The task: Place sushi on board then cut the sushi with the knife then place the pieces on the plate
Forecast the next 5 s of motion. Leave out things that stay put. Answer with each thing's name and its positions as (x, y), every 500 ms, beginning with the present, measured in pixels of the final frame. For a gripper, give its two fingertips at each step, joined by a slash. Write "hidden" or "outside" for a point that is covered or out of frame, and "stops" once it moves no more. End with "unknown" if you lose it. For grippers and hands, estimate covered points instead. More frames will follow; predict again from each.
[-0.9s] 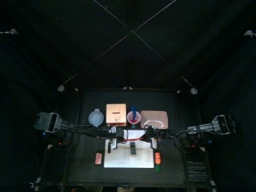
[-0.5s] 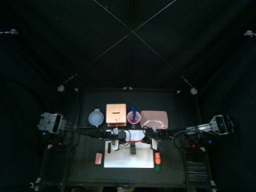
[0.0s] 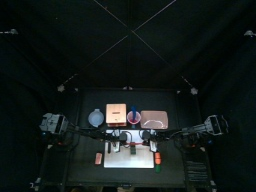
dark green sushi end piece: (132, 144) (132, 144) (132, 144) (132, 144) (132, 144) (132, 144) (133, 143) (133, 140) stops

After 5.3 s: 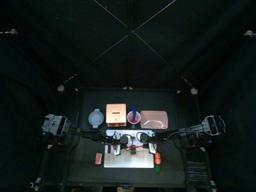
red knife: (136, 147) (136, 147) (135, 147) (135, 146) (135, 146) (136, 149) (136, 150) (136, 150) (136, 150) (135, 152) (135, 153)
robot's left gripper: (127, 147)/(127, 151) (127, 148)/(127, 151) (127, 148)/(126, 151) (127, 147)/(127, 150) (127, 147)/(127, 150) (127, 150)/(126, 153) (127, 150)/(127, 154) (127, 150)/(127, 154) (127, 150)/(127, 154) (127, 150)/(127, 154) (127, 153)/(126, 157)
robot's right gripper: (143, 146)/(143, 146) (142, 147)/(142, 146) (142, 147)/(142, 146) (142, 145)/(142, 144) (141, 146)/(141, 145) (142, 149)/(142, 148) (142, 149)/(142, 149) (141, 149)/(141, 149) (141, 149)/(141, 148) (141, 151)/(141, 150) (143, 155)/(143, 155)

